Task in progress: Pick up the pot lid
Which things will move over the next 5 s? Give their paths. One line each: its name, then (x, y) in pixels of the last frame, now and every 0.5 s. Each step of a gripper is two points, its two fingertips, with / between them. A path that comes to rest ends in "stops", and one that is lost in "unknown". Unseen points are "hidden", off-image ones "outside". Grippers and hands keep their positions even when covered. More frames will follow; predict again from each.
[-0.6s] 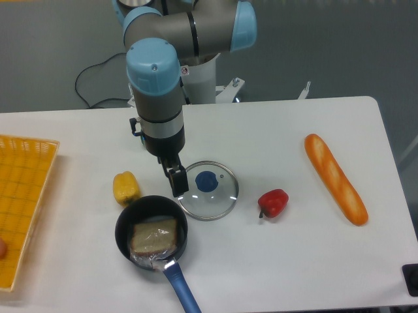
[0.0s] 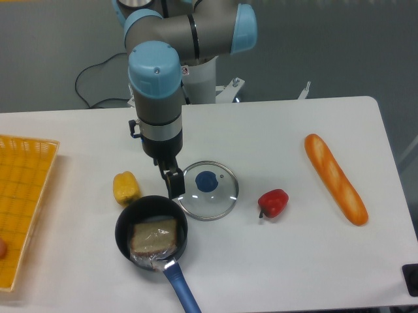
gripper: (174, 197)/(160, 165) (172, 194)/(156, 164) (171, 195)/(157, 167) (169, 189)/(163, 178) (167, 184)/(165, 180) (175, 199)/(161, 168) (208, 199)/(190, 170) (222, 199)/(202, 171) (218, 198)/(201, 170) stops

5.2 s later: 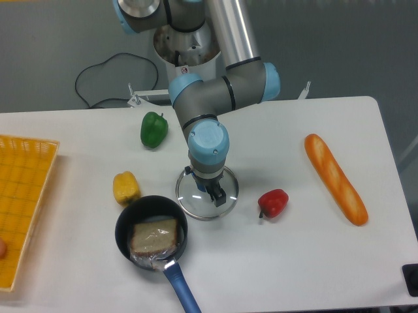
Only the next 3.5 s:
glass pot lid with blue knob: (207, 190) (207, 190) (207, 191) (209, 193) (211, 195) (216, 194) (222, 193) (224, 194)
gripper: (215, 198)/(199, 170) (214, 199)/(198, 171) (214, 198)/(200, 171) (213, 195)/(205, 178) (214, 197)/(207, 183) (220, 193)/(214, 179) (228, 194)/(222, 178) unknown

